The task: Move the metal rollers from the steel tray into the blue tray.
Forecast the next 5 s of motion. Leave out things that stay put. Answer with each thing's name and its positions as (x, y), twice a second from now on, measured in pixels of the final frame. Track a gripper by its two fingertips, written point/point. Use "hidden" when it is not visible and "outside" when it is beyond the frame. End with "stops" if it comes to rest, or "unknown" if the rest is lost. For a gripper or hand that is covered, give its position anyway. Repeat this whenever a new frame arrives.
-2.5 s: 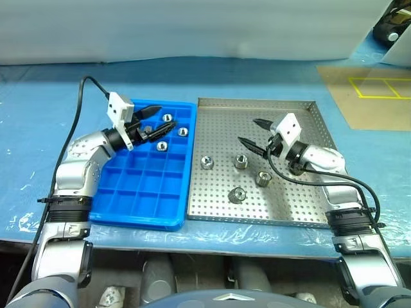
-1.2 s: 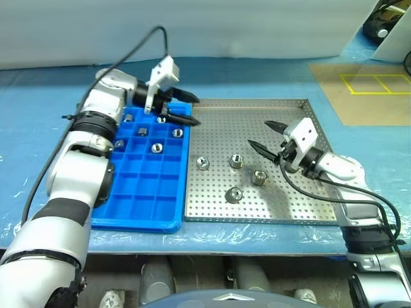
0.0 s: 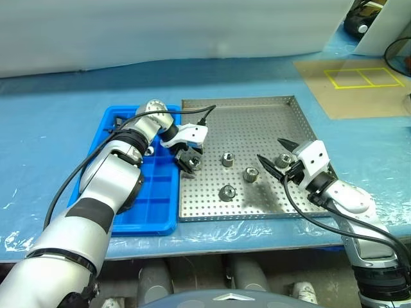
metal roller: (195, 163) (191, 164) (191, 164) (192, 162) (193, 161) (182, 119) (134, 139) (105, 164) (116, 161) (121, 169) hidden
metal roller: (228, 160) (223, 159) (222, 158) (223, 159) (223, 159) (227, 159) hidden (254, 167) (252, 166) (248, 164) (244, 163)
metal roller: (227, 193) (223, 192) (223, 191) (223, 192) (223, 193) (227, 193) (242, 198) (250, 200) (247, 199) (243, 198) (240, 196)
metal roller: (250, 175) (246, 173) (245, 173) (246, 173) (247, 174) (250, 174) (268, 183) (275, 187) (273, 185) (268, 184) (264, 182)
metal roller: (283, 161) (277, 158) (277, 158) hidden hidden hidden hidden (317, 178) (313, 176) (309, 173) hidden
metal roller: hidden hidden (313, 168) (315, 169) (316, 169) hidden (346, 190) (354, 198) (351, 196) (347, 192) hidden
left gripper: (202, 154)/(195, 174) (196, 159)/(191, 174) (195, 158)/(190, 173) (195, 157)/(189, 170) (196, 155)/(192, 169) (184, 112)/(182, 126) (137, 133)/(137, 146) (105, 157)/(109, 170) (116, 155)/(121, 167) (122, 162)/(126, 176) (161, 148)/(163, 165)
right gripper: (277, 139)/(257, 155) (279, 139)/(257, 153) (247, 155)/(234, 178) (247, 153)/(236, 176) (245, 153)/(234, 175) (220, 144)/(213, 168) (187, 141)/(187, 169) (174, 144)/(177, 173) (181, 145)/(183, 172) (183, 146)/(185, 173) (210, 146)/(208, 172)

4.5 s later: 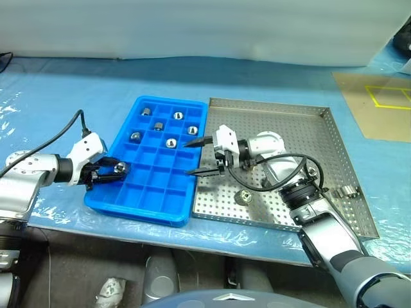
metal roller: (121, 169) hidden hidden hidden (98, 185) (94, 189) (93, 189) (92, 188) (106, 180) (120, 170) (118, 170)
metal roller: (248, 164) (244, 163) (240, 162) (234, 160) (231, 160) (227, 159) (225, 153) (203, 132) (140, 132) (121, 148) (139, 154)
metal roller: (243, 198) (240, 196) (236, 195) (232, 194) (229, 193) (227, 193) (227, 193) (227, 193) (236, 196) (246, 198) (243, 197)
metal roller: (268, 184) (264, 182) (261, 180) (256, 177) (254, 175) (250, 174) (250, 174) (250, 175) (261, 180) (272, 185) (270, 183)
metal roller: (309, 173) hidden hidden (288, 164) (286, 162) (281, 160) (281, 160) (281, 160) hidden hidden hidden
left gripper: (122, 162)/(126, 176) (161, 148)/(163, 165) (200, 135)/(199, 154) (226, 134)/(226, 153) (228, 147)/(230, 164) (229, 152)/(229, 169) (228, 148)/(229, 160) (205, 125)/(207, 139) (143, 126)/(147, 139) (121, 140)/(129, 154) (136, 144)/(145, 158)
right gripper: (183, 146)/(185, 173) (210, 146)/(208, 172) (236, 146)/(230, 171) (258, 148)/(248, 172) (268, 152)/(254, 176) (272, 157)/(258, 180) (270, 152)/(256, 175) (244, 142)/(235, 166) (202, 138)/(200, 163) (189, 140)/(190, 167) (197, 142)/(196, 168)

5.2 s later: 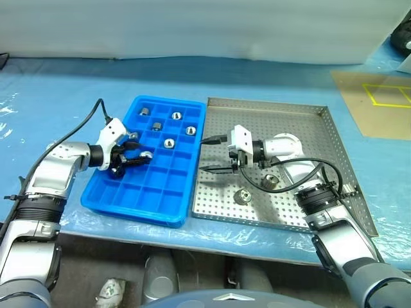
metal roller: (117, 171) (116, 171) hidden hidden hidden (90, 192) (92, 192) (90, 192) (98, 185) (110, 177) (117, 173)
metal roller: (146, 157) (142, 158) hidden hidden hidden (116, 173) (117, 173) hidden hidden hidden (143, 159)
metal roller: (242, 196) (242, 197) (232, 194) (228, 193) (225, 193) (223, 193) (226, 191) (229, 147) (193, 155) (146, 178) (120, 192)
metal roller: (270, 182) (269, 182) (257, 177) (251, 175) (249, 174) (247, 173) (248, 173) (247, 173) (255, 176) (265, 180) (271, 183)
metal roller: hidden hidden (291, 165) (285, 161) (281, 159) (277, 158) (278, 158) (278, 158) hidden hidden hidden
metal roller: (345, 190) (345, 190) hidden hidden hidden (313, 168) (314, 169) hidden hidden hidden (347, 191)
left gripper: (141, 145)/(152, 160) (172, 97)/(178, 117) (221, 136)/(219, 156) (229, 158)/(223, 178) (229, 173)/(221, 194) (230, 185)/(220, 207) (231, 184)/(224, 202) (233, 142)/(231, 158) (195, 149)/(196, 165) (147, 171)/(151, 187) (120, 186)/(126, 201)
right gripper: (200, 142)/(198, 168) (216, 139)/(214, 165) (263, 148)/(254, 173) (274, 158)/(262, 182) (275, 166)/(262, 192) (275, 172)/(262, 198) (273, 169)/(260, 194) (264, 161)/(253, 188) (241, 156)/(235, 182) (215, 152)/(214, 178) (199, 149)/(201, 176)

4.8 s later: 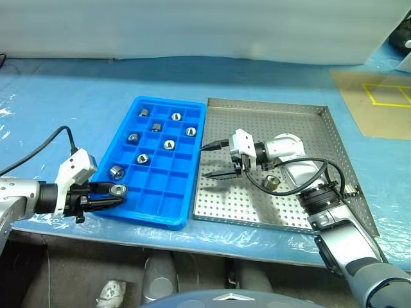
metal roller: (117, 173) (117, 173) (116, 173) (118, 171) (120, 169) hidden hidden hidden (101, 183) (107, 178) (115, 171)
metal roller: (143, 159) (143, 159) (142, 159) (144, 158) (144, 157) (137, 161) (130, 165) (129, 166) (127, 166) (134, 164) (141, 158)
metal roller: (118, 191) (123, 193) (126, 193) (128, 198) (129, 196) (124, 201) (118, 206) (116, 208) (114, 209) (119, 206) (126, 198)
metal roller: (271, 183) (271, 183) (270, 182) (271, 182) (269, 181) (264, 179) (258, 176) (258, 176) (245, 161) (188, 144) (183, 151)
metal roller: hidden hidden hidden hidden (306, 173) hidden hidden (291, 164) (289, 162) (301, 169) (305, 172)
metal roller: (347, 191) (347, 191) (345, 191) (346, 191) hidden hidden (328, 176) (326, 176) (326, 175) (338, 186) (343, 189)
left gripper: (118, 185)/(125, 200) (123, 187)/(129, 201) (126, 187)/(131, 201) (133, 169)/(138, 188) (147, 108)/(156, 127) (179, 122)/(183, 143) (211, 137)/(210, 160) (215, 138)/(213, 161) (193, 92)/(198, 114) (141, 112)/(150, 130) (138, 124)/(147, 145)
right gripper: (200, 149)/(202, 175) (198, 148)/(201, 176) (198, 150)/(200, 178) (202, 147)/(204, 176) (218, 143)/(217, 169) (236, 150)/(231, 173) (255, 157)/(245, 176) (252, 168)/(243, 182) (241, 155)/(232, 167) (183, 136)/(179, 153) (178, 145)/(174, 161)

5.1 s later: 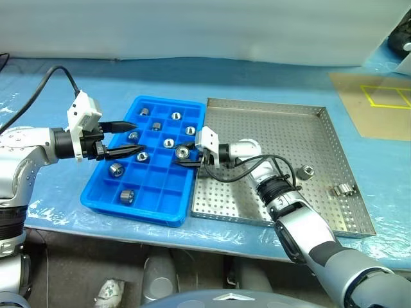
metal roller: (143, 157) (144, 157) (140, 160) hidden hidden hidden hidden (129, 168) (129, 168) stops
metal roller: (127, 196) (128, 196) (124, 200) hidden hidden hidden hidden hidden hidden hidden (118, 209)
metal roller: (182, 153) (182, 164) (176, 166) (167, 170) (165, 170) (165, 170) (166, 170) (168, 170) stops
metal roller: (306, 173) (308, 173) (299, 170) (290, 163) (288, 161) (284, 163) (283, 165) hidden hidden hidden (284, 127)
left gripper: (137, 126)/(146, 148) (148, 133)/(152, 155) (214, 106)/(213, 129) (259, 127)/(253, 149) (253, 145)/(245, 168) (241, 143)/(236, 166) (232, 131)/(230, 153) (221, 119)/(220, 141) (220, 123)/(220, 145) (220, 128)/(219, 149) (217, 124)/(217, 146)
right gripper: (177, 146)/(173, 162) (184, 137)/(180, 160) (251, 134)/(241, 153) (292, 148)/(275, 162) (290, 152)/(273, 167) (282, 153)/(267, 165) (270, 148)/(260, 157) (260, 141)/(253, 147) (267, 145)/(262, 150) (274, 150)/(271, 153) (271, 98)/(268, 101)

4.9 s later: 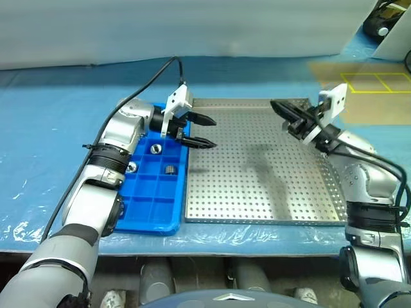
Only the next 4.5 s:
metal roller: (288, 126) (269, 129) (281, 135) (281, 134) (280, 134) (279, 133) (277, 133) (277, 133) (272, 132) (246, 130)
metal roller: hidden hidden (282, 143) (281, 142) (281, 141) (279, 141) (275, 140) (276, 140) (272, 139) (256, 140)
left gripper: (216, 124)/(216, 146) (218, 125)/(218, 146) (232, 124)/(236, 144) (228, 117)/(232, 137) (224, 109)/(228, 131) (222, 110)/(225, 132) (221, 112)/(225, 133) (220, 112)/(224, 133) (220, 112)/(224, 133) (215, 109)/(220, 126)
right gripper: (274, 100)/(270, 103) (263, 89)/(261, 93) (254, 71)/(253, 76) (272, 101)/(264, 108) (290, 131)/(275, 141) (285, 137)/(268, 148) (282, 137)/(269, 145) (283, 137)/(269, 145) (279, 137)/(265, 144) (261, 135)/(249, 150)

